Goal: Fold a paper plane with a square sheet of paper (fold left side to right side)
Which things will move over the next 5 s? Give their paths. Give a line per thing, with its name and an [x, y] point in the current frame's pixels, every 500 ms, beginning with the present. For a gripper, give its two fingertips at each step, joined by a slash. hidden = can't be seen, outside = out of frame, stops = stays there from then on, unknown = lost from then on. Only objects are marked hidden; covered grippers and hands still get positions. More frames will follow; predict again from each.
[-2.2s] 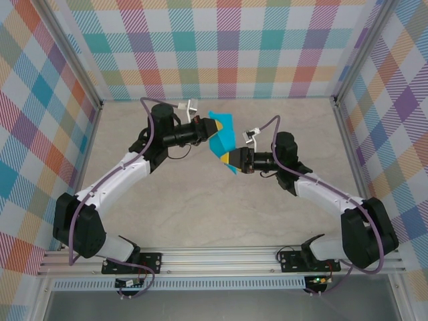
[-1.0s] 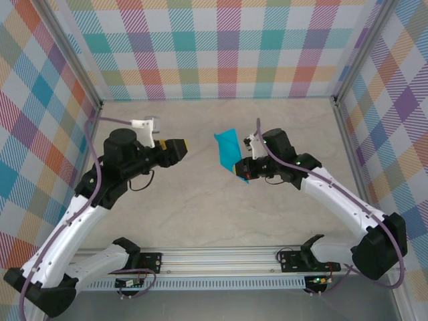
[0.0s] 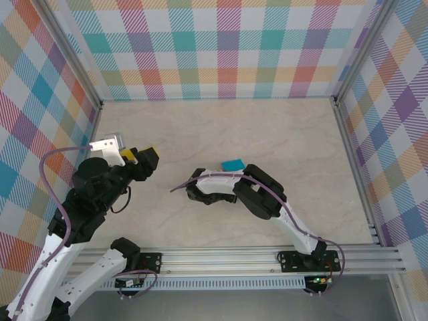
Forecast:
blue folded paper: [233, 181] [232, 182] [231, 183] [232, 183] [232, 183] [231, 189] [230, 191] [230, 191] [229, 193] stops
robot's left gripper: [138, 149]/[155, 147] [139, 150]/[156, 148] [158, 160]/[175, 155] [205, 177]/[216, 171] [223, 174]/[228, 171] [224, 177]/[224, 177] [222, 180]/[222, 180] [223, 179]/[223, 179] [205, 173]/[213, 170] [213, 198]/[224, 203] [223, 205]/[235, 213]
robot's right gripper: [245, 182]/[245, 182] [237, 195]/[239, 187] [223, 207]/[241, 187] [239, 182]/[257, 184] [253, 178]/[267, 181] [248, 186]/[262, 189] [236, 173]/[245, 176] [235, 176]/[239, 179] [237, 178]/[237, 178] [234, 183]/[234, 183] [235, 182]/[235, 182]

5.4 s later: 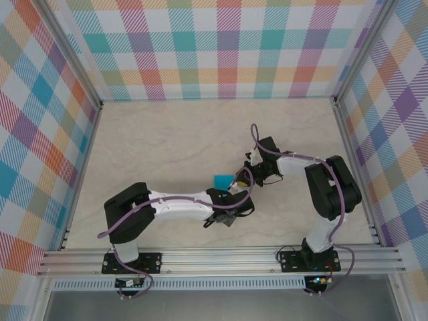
robot's left gripper: [219, 205]/[228, 212] [219, 207]/[225, 211] [221, 208]/[227, 212] [221, 211]/[227, 217] [222, 213]/[225, 216] [221, 214]/[223, 215] [221, 213]/[221, 213] [220, 208]/[220, 208] stops
robot's right gripper: [234, 182]/[234, 182] [235, 183]/[235, 183] [236, 183]/[236, 183] [236, 184]/[236, 184] [236, 184]/[236, 184] [236, 183]/[236, 184] [243, 165]/[252, 169] [251, 184]/[260, 188] [240, 189]/[248, 193] [229, 187]/[236, 190] [221, 187]/[226, 189]

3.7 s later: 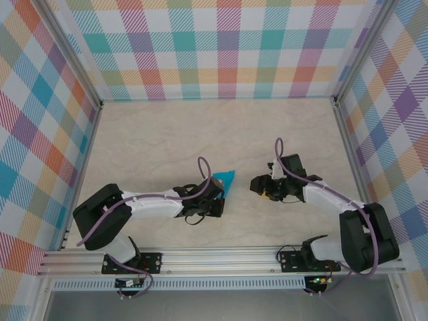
robot's left gripper: [220, 208]/[220, 208] [222, 205]/[222, 205] [222, 206]/[222, 206] [221, 206]/[221, 206] [221, 206]/[221, 206] [219, 206]/[222, 206] [203, 195]/[210, 192] [208, 186]/[212, 183] [212, 186]/[216, 183] [215, 185]/[217, 183] [213, 186]/[213, 186]
robot's right gripper: [249, 188]/[258, 192] [236, 191]/[244, 195] [225, 186]/[231, 189] [220, 188]/[226, 191] stops

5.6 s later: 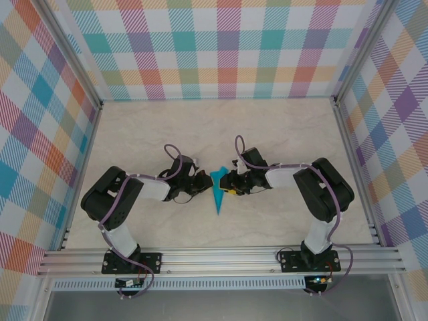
robot's right gripper: [219, 188]/[225, 191] [221, 183]/[227, 187] [214, 172]/[219, 174] [216, 164]/[228, 170] [214, 166]/[227, 173] [214, 167]/[227, 174] [214, 167]/[227, 174] [214, 167]/[227, 174] [213, 167]/[227, 174] [219, 159]/[226, 163] [217, 176]/[218, 176]

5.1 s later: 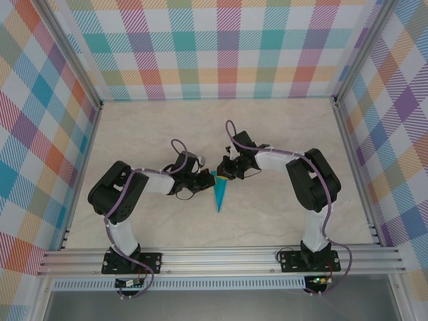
robot's left gripper: [215, 183]/[215, 183] [215, 183]/[215, 183] [215, 183]/[215, 183] [210, 180]/[214, 178] [223, 191]/[224, 190] [225, 200]/[225, 199] [223, 202]/[223, 202] [224, 206]/[225, 206] [221, 208]/[221, 208] [214, 213]/[214, 213] [208, 212]/[208, 212]

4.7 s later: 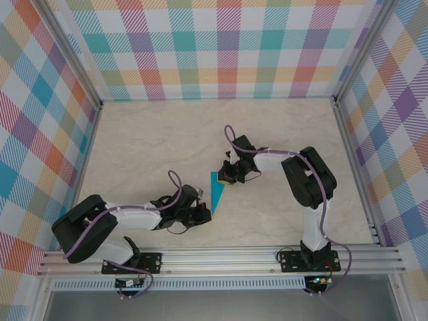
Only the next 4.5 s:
robot's left gripper: [211, 218]/[211, 218] [215, 203]/[215, 203] stops
robot's right gripper: [219, 181]/[219, 182] [219, 181]/[219, 182] [219, 181]/[219, 182] [218, 181]/[219, 182] [227, 181]/[227, 181] [220, 192]/[220, 192] [220, 192]/[220, 192] [222, 186]/[222, 186] [226, 176]/[226, 176] [228, 173]/[228, 173]

